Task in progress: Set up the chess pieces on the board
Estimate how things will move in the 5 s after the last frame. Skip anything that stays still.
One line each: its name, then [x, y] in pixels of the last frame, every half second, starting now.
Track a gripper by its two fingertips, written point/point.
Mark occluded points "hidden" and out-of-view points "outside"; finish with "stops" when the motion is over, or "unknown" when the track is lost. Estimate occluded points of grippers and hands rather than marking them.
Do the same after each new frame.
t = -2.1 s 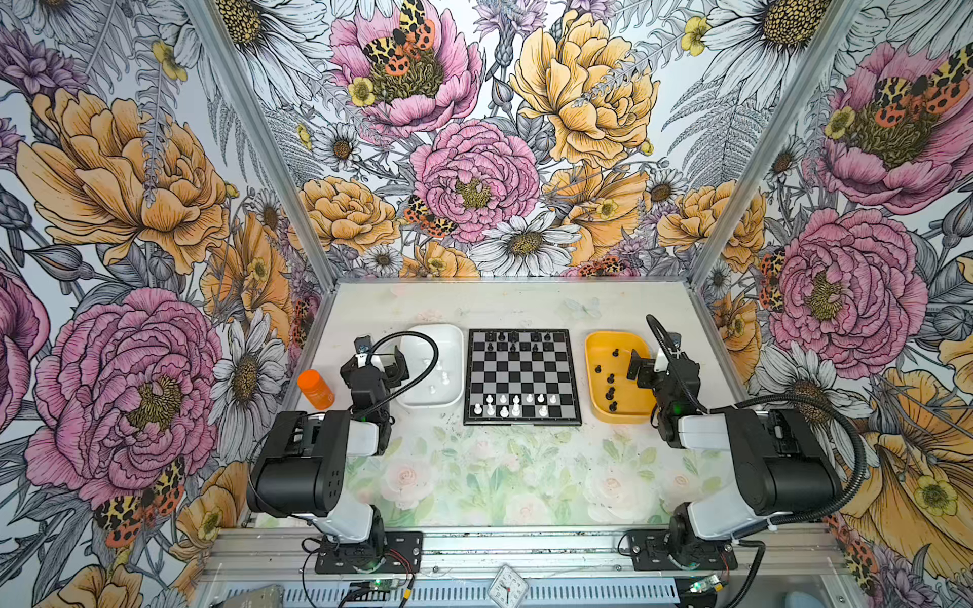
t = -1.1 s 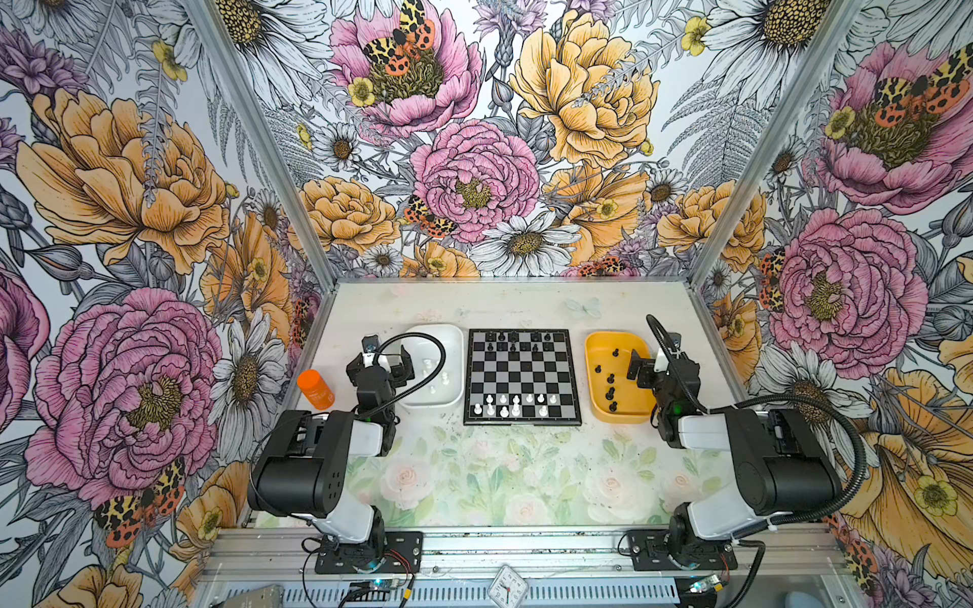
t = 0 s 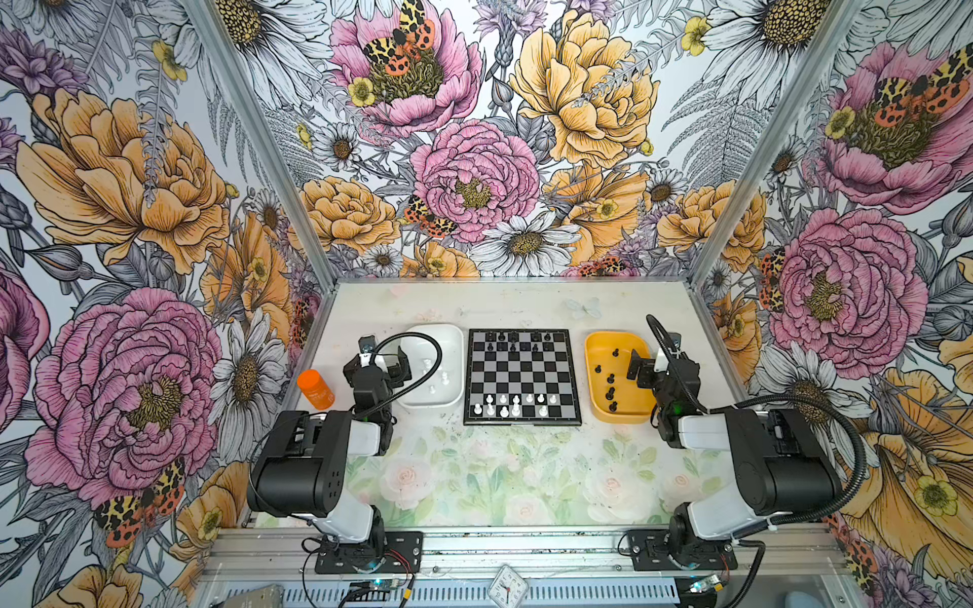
left gripper: [382, 353]/[401, 350] [382, 348]/[402, 345] [383, 321]/[403, 318] [399, 289]/[418, 285] [490, 314]/[504, 312] [527, 326]/[540, 324] [527, 323]/[541, 320] [517, 316]/[531, 313] [518, 316]/[531, 313] stops
right gripper: [632, 353]/[651, 354] [633, 348]/[651, 350] [639, 327]/[656, 330] [648, 320]/[664, 323] [632, 350]/[647, 353] [623, 367]/[637, 370] [618, 373]/[632, 376] [617, 374]/[631, 377] [617, 375]/[630, 378] [613, 381]/[626, 383] [610, 386]/[622, 388]

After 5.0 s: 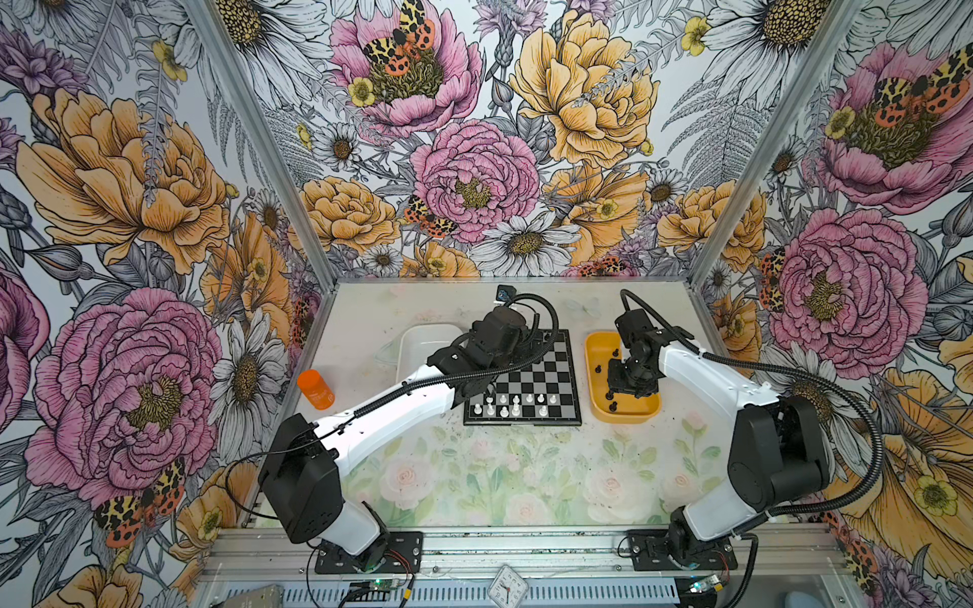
tall black chess piece: [610, 394] [610, 394] [610, 394] [610, 394] [610, 394] [610, 394] [610, 392] [609, 387] [604, 370] [594, 337] [564, 325]
left gripper: [525, 319]/[538, 316] [523, 318]/[536, 314] [521, 316]/[535, 313] [520, 315]/[533, 312] [518, 315]/[532, 312] [517, 315]/[531, 312] [514, 313]/[528, 310] [507, 309]/[521, 306] [500, 308]/[514, 305] [488, 310]/[502, 307] [464, 312]/[479, 309]
right gripper: [610, 386]/[622, 388] [607, 388]/[619, 389] [605, 389]/[617, 391] [604, 389]/[615, 391] [605, 389]/[614, 391] [607, 389]/[614, 391] [606, 387]/[614, 389] [605, 382]/[613, 384] [601, 366]/[609, 367] [591, 334]/[599, 336] [561, 322]/[569, 324]

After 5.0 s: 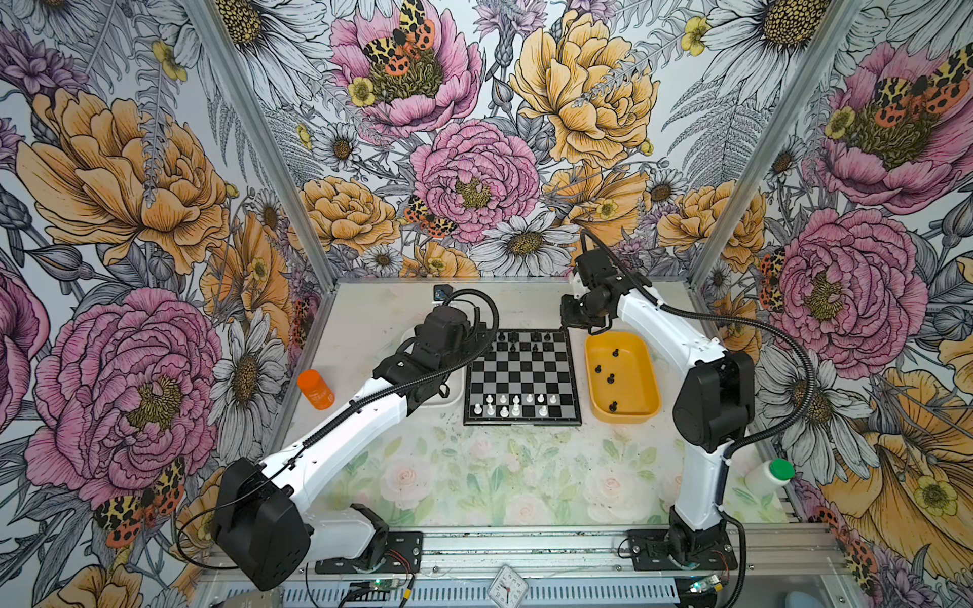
tall black chess piece: [564, 325] [538, 321] [527, 330] [525, 334] [525, 336] [525, 336] [525, 336] [525, 336] [525, 336] hidden hidden
left gripper: [464, 312]/[479, 309] [453, 309]/[467, 306] [442, 310]/[455, 307] [437, 310]/[450, 307] [434, 309]/[447, 306] [431, 307]/[444, 304] [430, 307]/[444, 304] [448, 303]/[461, 300] [474, 298]/[487, 295] [531, 323]/[545, 320] [561, 328]/[575, 327]
right gripper: [561, 322]/[569, 324] [535, 318]/[543, 319] [524, 325]/[531, 327] [521, 329]/[529, 331] [521, 331]/[529, 333] [521, 331]/[529, 333] [520, 330]/[531, 331] [545, 312]/[555, 313] [586, 298]/[597, 300] [604, 365]/[614, 367] [627, 368]/[638, 371]

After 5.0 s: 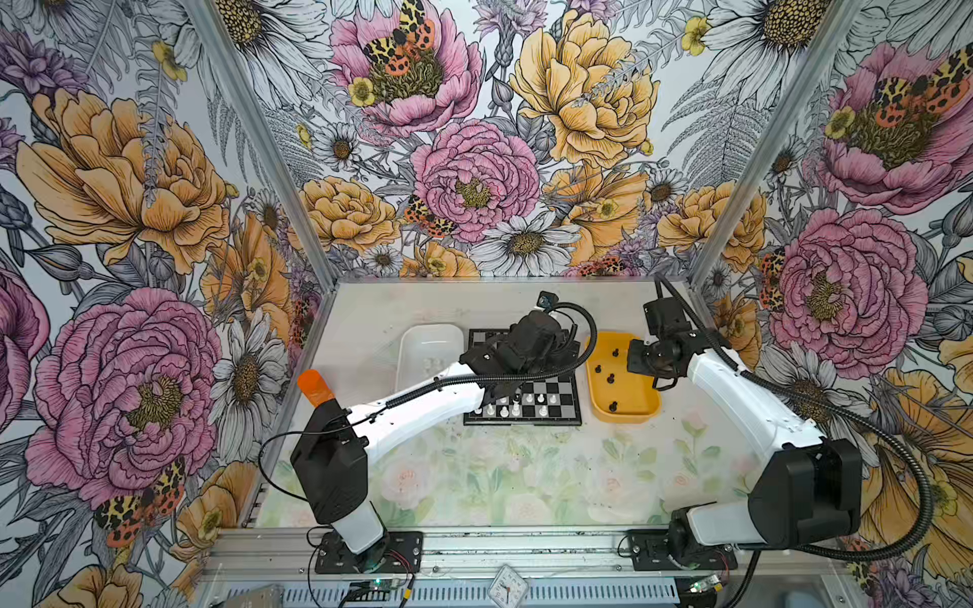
black chess piece: [611, 378] [611, 378] [611, 378] [611, 378] [611, 378] [610, 378] [609, 378] [608, 361] [594, 336] [572, 325] [562, 330]
left gripper: [561, 328]/[575, 327] [558, 325]/[572, 324] [544, 316]/[557, 314] [530, 308]/[544, 305] [526, 308]/[540, 305] [524, 309]/[538, 306] [521, 310]/[535, 307] [509, 307]/[522, 304] [491, 301]/[504, 298] [474, 296]/[487, 293] [460, 293]/[474, 290]
right gripper: [628, 368]/[638, 371] [617, 373]/[628, 375] [609, 375]/[619, 376] [606, 375]/[616, 376] [605, 375]/[615, 377] [606, 375]/[615, 377] [606, 375]/[614, 376] [604, 358]/[612, 359] [590, 333]/[598, 335] [569, 322]/[577, 324] [559, 327]/[566, 329]

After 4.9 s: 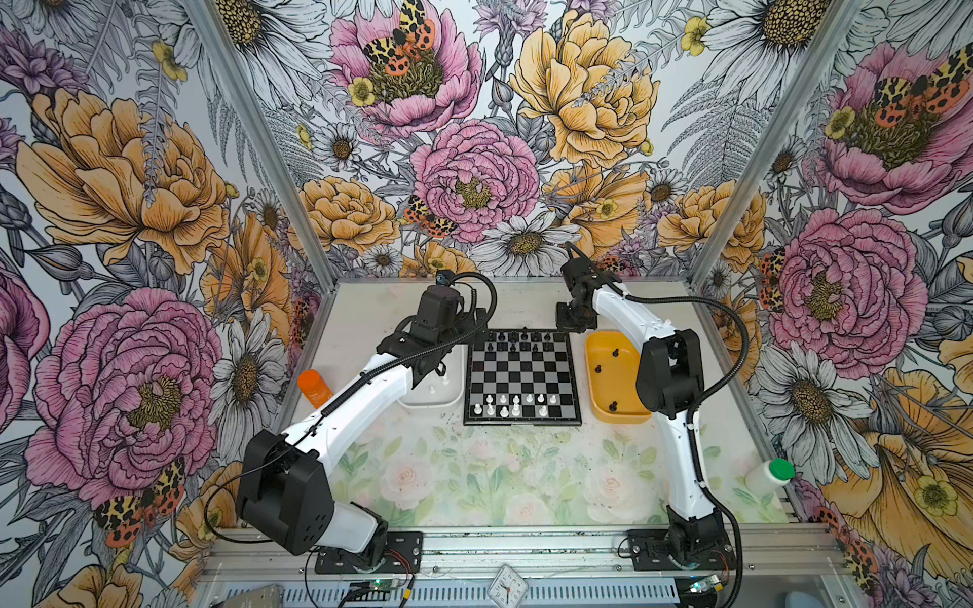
left gripper: [461, 293]/[474, 290] [455, 293]/[468, 290] [452, 293]/[465, 290] [448, 291]/[461, 288] [438, 295]/[452, 292] [490, 305]/[504, 302] [533, 310]/[546, 307] [539, 311]/[553, 308] [535, 315]/[549, 312] stops
right gripper: [559, 327]/[567, 328] [555, 331]/[562, 333] [553, 331]/[562, 333] [552, 323]/[562, 324] [559, 309]/[570, 310] [607, 352]/[617, 354] [615, 377]/[625, 380] [612, 372]/[623, 375] [608, 394]/[619, 395] [608, 400]/[619, 401] [608, 403]/[619, 404]

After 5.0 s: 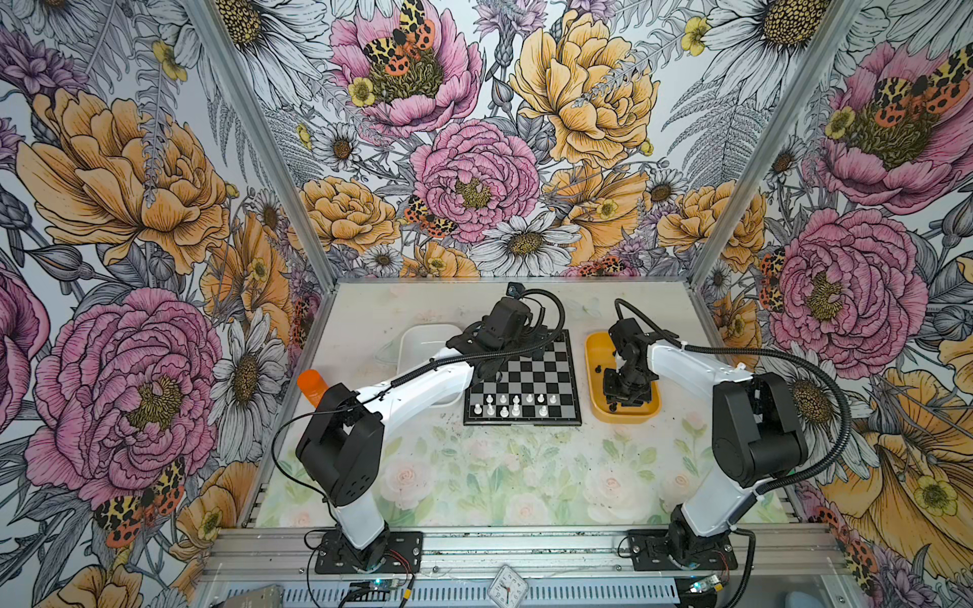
small black chess piece: [613, 406] [613, 406] [613, 406] [613, 403] [611, 394] [610, 383] stops
left gripper: [531, 312]/[544, 309] [528, 310]/[541, 307] [528, 310]/[541, 307] [526, 309]/[540, 306] [526, 307]/[540, 304] [523, 303]/[537, 300] [518, 299]/[531, 295] [512, 298]/[526, 295] [507, 300]/[520, 297] stops
right gripper: [608, 403]/[619, 404] [608, 403]/[617, 404] [610, 403]/[617, 404] [608, 400]/[616, 401] [608, 391]/[616, 392] [606, 379]/[614, 381] [604, 376]/[614, 377] [601, 362]/[612, 363] stops

